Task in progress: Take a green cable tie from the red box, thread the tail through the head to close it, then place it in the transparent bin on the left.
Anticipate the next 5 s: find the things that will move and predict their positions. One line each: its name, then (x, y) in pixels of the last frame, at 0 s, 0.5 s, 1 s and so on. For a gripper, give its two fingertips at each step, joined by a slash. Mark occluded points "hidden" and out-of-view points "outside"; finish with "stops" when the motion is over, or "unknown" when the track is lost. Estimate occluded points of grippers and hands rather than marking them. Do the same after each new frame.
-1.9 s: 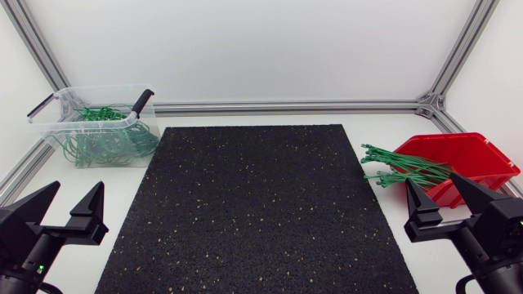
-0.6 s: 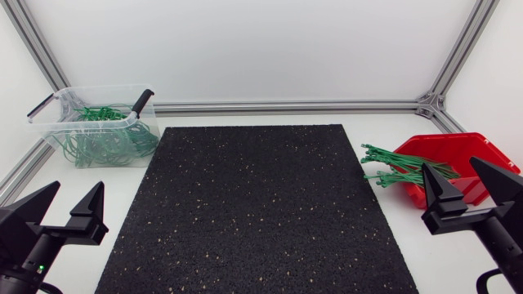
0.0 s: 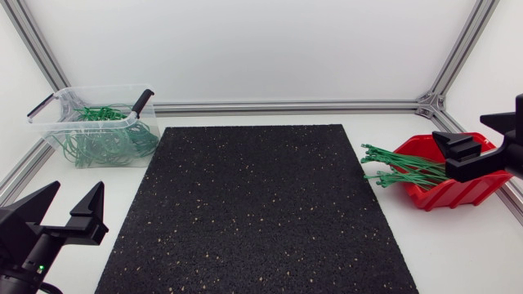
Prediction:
green cable tie: (422, 179) (422, 179) (422, 179) (422, 179) (422, 179) (426, 179) (428, 181) (428, 181) (429, 183) (430, 186) (430, 187)
right gripper: (433, 132)/(480, 118) (414, 162)/(439, 137) (407, 178)/(423, 155) (400, 184)/(408, 167) (398, 176)/(401, 172) (403, 175)/(405, 172) (412, 171)/(414, 167) (403, 188)/(405, 178) (402, 196)/(406, 183) (408, 198)/(414, 184) (412, 197)/(417, 186)

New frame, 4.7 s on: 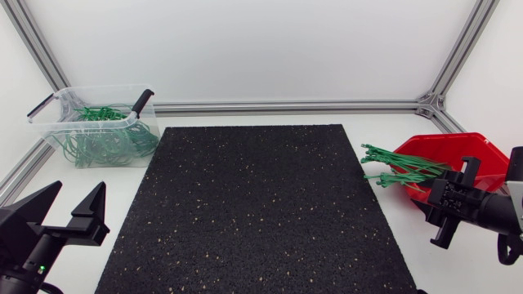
green cable tie: (430, 187) (431, 187) (431, 184) (428, 170) (418, 161) (389, 183) (359, 204) (333, 223) (323, 248) (320, 260) (320, 260)
right gripper: (410, 199)/(418, 184) (413, 195)/(417, 187) (416, 187)/(417, 185) (422, 163)/(422, 161) (415, 151)/(416, 149) (381, 159)/(381, 156) (344, 169)/(344, 166) (300, 193)/(301, 191) (284, 234)/(286, 231) (290, 249)/(295, 240) (294, 254)/(300, 240)

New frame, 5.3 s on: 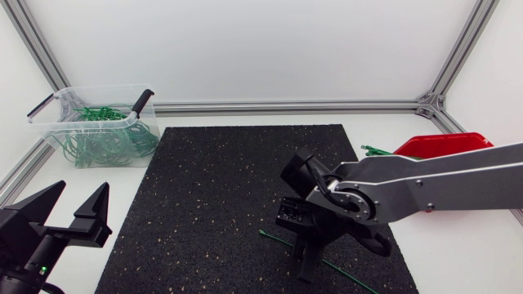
green cable tie: (320, 260) (317, 262) (309, 259) (300, 248) (294, 234) (288, 220) (286, 207) (283, 193) (284, 187) stops
left gripper: (65, 181)/(109, 183) (67, 181)/(109, 183) (78, 187)/(118, 190) (108, 186)/(142, 192) (146, 178)/(171, 189) (183, 169)/(201, 186) (212, 140)/(229, 151) (242, 112)/(256, 116) (249, 105)/(262, 107) (246, 100)/(252, 100) (248, 100)/(251, 100)
right gripper: (293, 256)/(298, 243) (293, 254)/(295, 249) (291, 250)/(291, 248) (286, 236)/(286, 234) (280, 218)/(279, 215) (274, 199)/(273, 196) (267, 174)/(267, 171) (261, 150)/(260, 146) (262, 142)/(261, 139) stops

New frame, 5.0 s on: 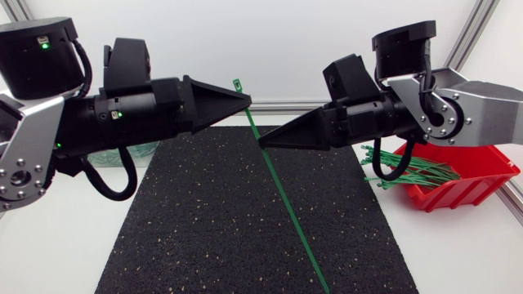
green cable tie: (282, 189) (267, 194) (252, 198) (234, 199) (209, 191) (197, 193) (198, 200) (201, 202) (202, 203) (204, 204) (206, 205)
left gripper: (248, 100)/(251, 100) (247, 102)/(250, 102) (243, 105)/(246, 105) (228, 107)/(231, 108) (204, 99)/(207, 100) (196, 101)/(198, 103) (204, 109)/(206, 111) (209, 112)/(212, 114) (211, 112)/(214, 113) (215, 115)/(217, 116) (218, 118)/(220, 119)
right gripper: (260, 144)/(259, 140) (254, 148)/(253, 145) (248, 153)/(249, 149) (250, 165)/(254, 154) (260, 192)/(263, 161) (257, 184)/(259, 142) (248, 170)/(241, 128) (225, 193)/(213, 165) (200, 231)/(188, 219) (199, 249)/(191, 241) (197, 267)/(194, 263)

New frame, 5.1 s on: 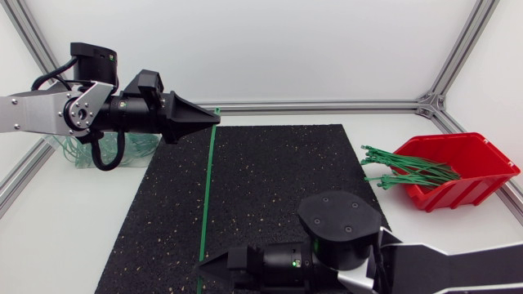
green cable tie: (207, 205) (208, 207) (208, 210) (210, 214) (216, 225) (229, 232) (233, 223) stops
left gripper: (218, 118)/(221, 120) (216, 122)/(218, 124) (213, 126)/(215, 128) (212, 131)/(214, 133) (216, 144)/(219, 146) (225, 163)/(228, 167) (219, 159)/(222, 163) (220, 169)/(223, 172) (218, 167)/(221, 170) (216, 164)/(219, 167) (221, 167)/(224, 171)
right gripper: (197, 270)/(195, 267) (196, 268)/(194, 268) (195, 266)/(193, 268) (196, 264)/(195, 268) (208, 260)/(207, 264) (215, 220)/(214, 225) (217, 200)/(218, 205) stops

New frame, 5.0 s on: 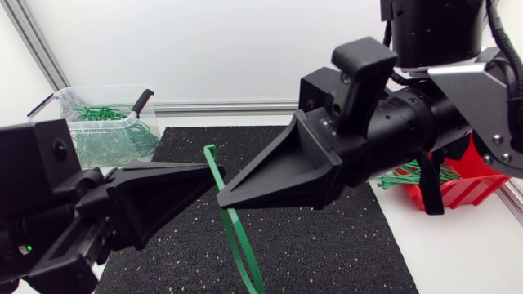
green cable tie: (233, 223) (231, 220) (233, 223) (234, 226) (240, 229) (246, 233) (252, 236) stops
left gripper: (221, 167)/(224, 171) (217, 164)/(220, 167) (217, 167)/(220, 170) (217, 169)/(220, 173) (221, 176)/(225, 179) (227, 183)/(231, 187) (233, 189)/(236, 194) (236, 193)/(239, 197) (239, 196)/(242, 201) stops
right gripper: (218, 197)/(219, 202) (219, 198)/(220, 203) (220, 198)/(221, 203) (221, 198)/(222, 203) (224, 196)/(225, 201) (227, 193)/(229, 197) (231, 189)/(231, 193) (233, 185)/(231, 184) (234, 180)/(231, 175) (234, 178)/(230, 174) (230, 180)/(229, 182)

